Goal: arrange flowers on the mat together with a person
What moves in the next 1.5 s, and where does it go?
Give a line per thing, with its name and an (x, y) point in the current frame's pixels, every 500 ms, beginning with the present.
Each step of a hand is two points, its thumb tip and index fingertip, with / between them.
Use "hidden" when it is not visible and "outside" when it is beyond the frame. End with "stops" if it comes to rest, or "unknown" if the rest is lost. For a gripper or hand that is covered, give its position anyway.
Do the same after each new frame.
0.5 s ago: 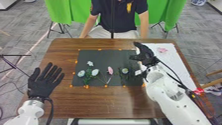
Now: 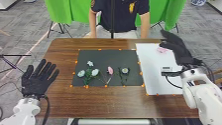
pink flower: (162, 50) (162, 50) (151, 60) (140, 71)
left robot hand: (31, 66)/(44, 60) (23, 66)/(36, 59) (23, 65)/(38, 58) (24, 64)/(39, 58)
right robot hand: (160, 45)/(161, 31) (169, 56)/(176, 46) (168, 58)/(175, 48) (167, 60)/(174, 49)
human hand on the left: (91, 39)/(84, 38) (146, 43)/(153, 43) (144, 36)/(148, 38) (142, 29)/(144, 32)

